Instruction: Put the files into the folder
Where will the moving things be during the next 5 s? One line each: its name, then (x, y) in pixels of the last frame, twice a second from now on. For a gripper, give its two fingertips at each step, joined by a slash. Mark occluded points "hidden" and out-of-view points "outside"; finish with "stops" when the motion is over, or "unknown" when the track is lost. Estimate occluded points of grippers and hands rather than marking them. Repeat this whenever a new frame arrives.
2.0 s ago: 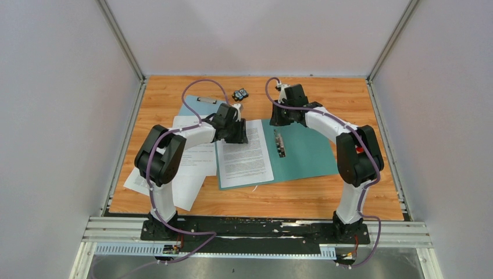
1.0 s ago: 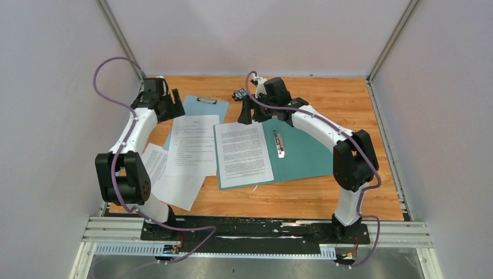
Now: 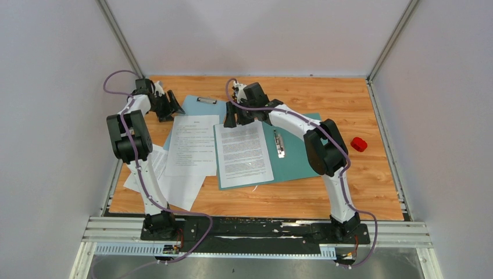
white sheet with sparse text: (193, 146) (197, 149) (197, 148) (194, 144) (191, 140) (196, 129) (206, 116) (215, 103) (233, 103) (275, 122) (302, 141)
robot's left gripper: (175, 119)/(185, 112) (185, 119)/(192, 112) (190, 120)/(196, 114) (198, 122)/(201, 119) (186, 108)/(186, 108) (186, 76)/(186, 76) (199, 66)/(199, 66) (199, 68)/(199, 68) (195, 88)/(200, 85) (210, 127)/(220, 124) (218, 143)/(228, 142)
robot's right gripper: (226, 125)/(237, 122) (223, 121)/(234, 119) (223, 121)/(234, 119) (224, 121)/(234, 118) (228, 127)/(241, 123) (235, 112)/(247, 103) (228, 111)/(235, 102) (234, 103)/(235, 100) (251, 104)/(251, 104) (298, 120)/(298, 120) (317, 132)/(317, 132)

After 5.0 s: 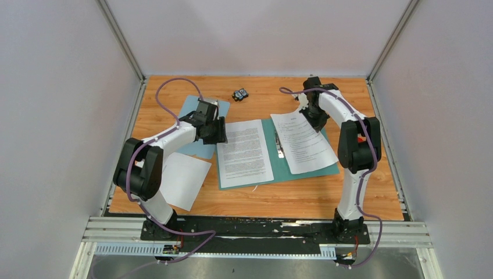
robot's right gripper: (319, 131)/(319, 131) (321, 131)/(322, 130) (324, 134)/(325, 134) (320, 140)/(321, 140) (321, 139)/(321, 139) (322, 138)/(322, 137) (321, 137)/(323, 137) (319, 131)/(327, 129) (289, 121)/(299, 118) (270, 126)/(277, 123) (268, 127)/(275, 124)

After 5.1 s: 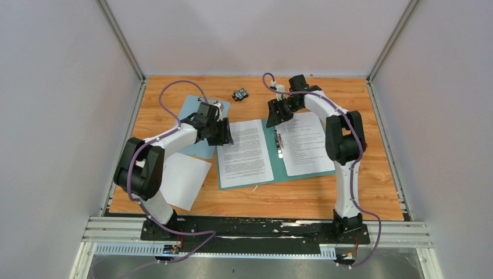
robot's right gripper: (268, 126)/(275, 123) (269, 130)/(275, 127) (267, 132)/(273, 130) (271, 141)/(277, 137) (270, 142)/(275, 140) (277, 142)/(279, 141) (277, 144)/(279, 143) (277, 143)/(279, 143) (276, 142)/(278, 142) (277, 145)/(279, 144) (278, 146)/(280, 145)

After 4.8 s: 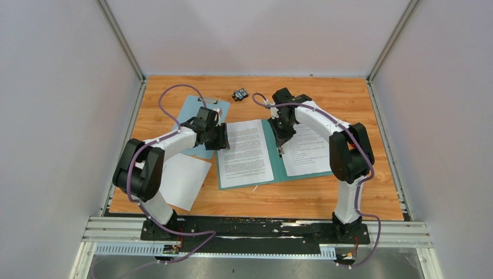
robot's right gripper: (278, 146)/(279, 145) (280, 148)/(281, 148) (278, 140)/(279, 139) (277, 144)/(279, 143) (279, 146)/(280, 145) (278, 146)/(279, 145) (277, 145)/(279, 144) (278, 148)/(279, 147) (282, 153)/(283, 152) (284, 156)/(285, 155) (284, 156)/(285, 156)

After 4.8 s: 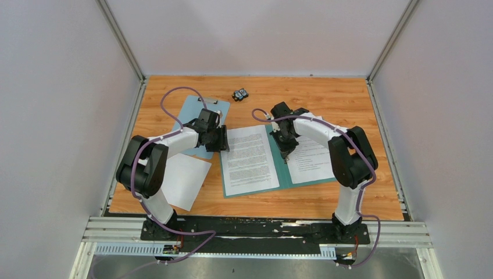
robot's left gripper: (221, 150)/(229, 150) (221, 150)/(229, 149) (221, 150)/(229, 149) (221, 150)/(229, 149) (225, 151)/(232, 150) (261, 146)/(266, 146) (273, 147)/(279, 146) (277, 150)/(279, 150) stops

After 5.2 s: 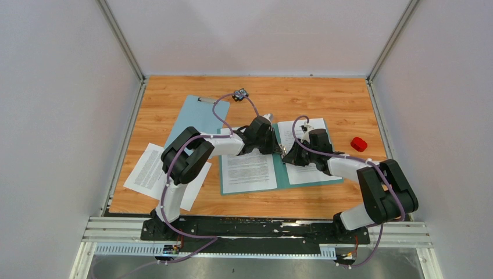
robot's left gripper: (280, 151)/(280, 151) (279, 151)/(279, 151) (279, 151)/(279, 151) (276, 149)/(280, 148) (258, 128)/(271, 129) (213, 142)/(233, 142) (209, 151)/(225, 148) (218, 151)/(231, 148) (232, 147)/(243, 146) (271, 150)/(280, 152) (281, 148)/(288, 148)
robot's right gripper: (284, 159)/(285, 160) (285, 160)/(286, 160) (282, 160)/(282, 160) (283, 160)/(286, 160) (286, 142)/(301, 144) (286, 146)/(302, 146) (304, 134)/(322, 138) (286, 140)/(300, 140) (317, 133)/(335, 138) (319, 135)/(335, 141) (326, 138)/(341, 146)

